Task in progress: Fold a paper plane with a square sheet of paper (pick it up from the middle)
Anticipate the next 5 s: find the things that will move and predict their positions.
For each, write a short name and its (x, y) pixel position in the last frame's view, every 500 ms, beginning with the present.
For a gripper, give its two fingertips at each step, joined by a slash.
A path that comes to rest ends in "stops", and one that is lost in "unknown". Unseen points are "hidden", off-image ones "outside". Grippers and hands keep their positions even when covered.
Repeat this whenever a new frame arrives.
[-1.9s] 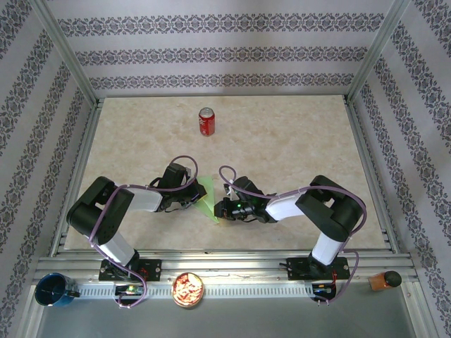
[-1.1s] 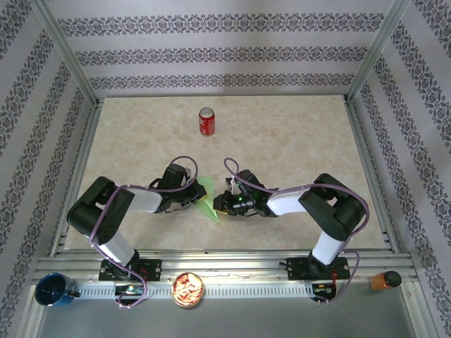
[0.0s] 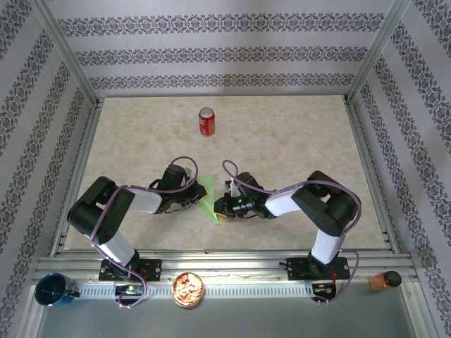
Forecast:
robot's right gripper: (212, 211)/(214, 211) (214, 213)/(216, 214) (214, 214)/(215, 215) (214, 205)/(218, 207) (206, 207)/(207, 207) (207, 211)/(208, 211) (208, 216)/(209, 216) (210, 222)/(211, 222) (207, 213)/(207, 213) (211, 219)/(212, 219) (214, 224)/(215, 224)

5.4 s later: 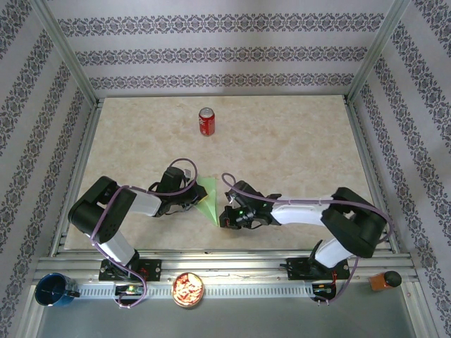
robot's left gripper: (207, 194)/(207, 194) (204, 195)/(205, 195) (204, 195)/(204, 195) (204, 195)/(205, 195) (205, 193)/(205, 193) (209, 203)/(209, 202) (208, 202)/(208, 202) (206, 196)/(206, 196) (201, 187)/(201, 187) (195, 180)/(195, 180) (187, 171)/(187, 171)
robot's right gripper: (220, 225)/(220, 225) (210, 208)/(210, 209) (205, 208)/(206, 208) (209, 210)/(209, 210) (210, 211)/(210, 211) (211, 211)/(211, 211) (211, 212)/(212, 212) (212, 211)/(212, 211) (212, 212)/(212, 212) (212, 212)/(213, 212) (214, 215)/(214, 215)

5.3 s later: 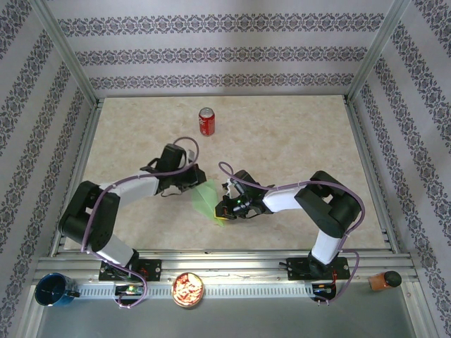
robot's left gripper: (205, 179)/(206, 179) (211, 198)/(211, 198) (211, 197)/(211, 197) (211, 197)/(211, 197) (211, 198)/(212, 198) (211, 198)/(211, 198) (207, 200)/(208, 200) (214, 199)/(214, 199) (214, 206)/(214, 206) (201, 197)/(202, 196) (190, 185)/(191, 184)
robot's right gripper: (215, 215)/(216, 216) (219, 213)/(220, 214) (221, 208)/(221, 208) (215, 214)/(216, 214) (224, 223)/(225, 224) (226, 220)/(226, 220) (213, 211)/(214, 211) (218, 215)/(218, 215) stops

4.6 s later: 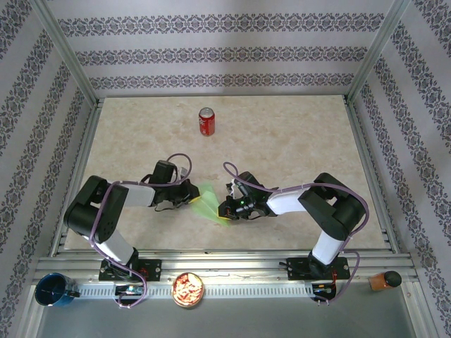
robot's left gripper: (200, 196)/(200, 195) (190, 184)/(191, 183) (195, 180)/(196, 179) (206, 195)/(206, 195) stops
robot's right gripper: (218, 215)/(218, 216) (218, 216)/(218, 216) (219, 216)/(219, 216) (220, 213)/(221, 214) (229, 224)/(233, 227) (232, 225)/(237, 228) (232, 224)/(235, 227) (232, 226)/(235, 228) (232, 226)/(236, 228) (231, 226)/(235, 228) (228, 222)/(231, 224)

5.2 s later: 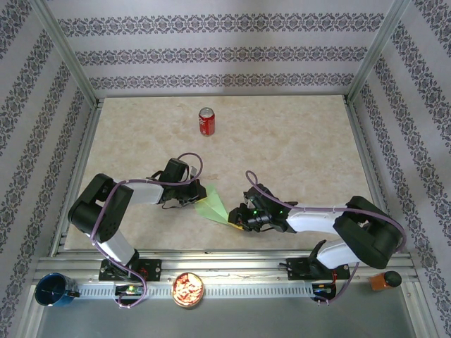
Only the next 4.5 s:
light green folded paper: (209, 204) (216, 196) (223, 189) (228, 185) (231, 186) (234, 187) (222, 196) (219, 199) (220, 200) (223, 200)
robot's left gripper: (206, 196)/(206, 196) (206, 196)/(207, 196) (203, 185)/(210, 182) (183, 185)/(199, 182) (166, 185)/(186, 180) (154, 188)/(174, 178) (166, 188)/(180, 180) (179, 191)/(183, 187) (191, 193)/(195, 190) (208, 193)/(210, 191)
robot's right gripper: (228, 221)/(232, 223) (226, 219)/(229, 220) (230, 212)/(230, 212) (246, 193)/(246, 193) (264, 181)/(265, 180) (250, 197)/(250, 196) (215, 217)/(222, 212) (220, 211)/(222, 211) (217, 215)/(218, 215) (217, 213)/(218, 214)

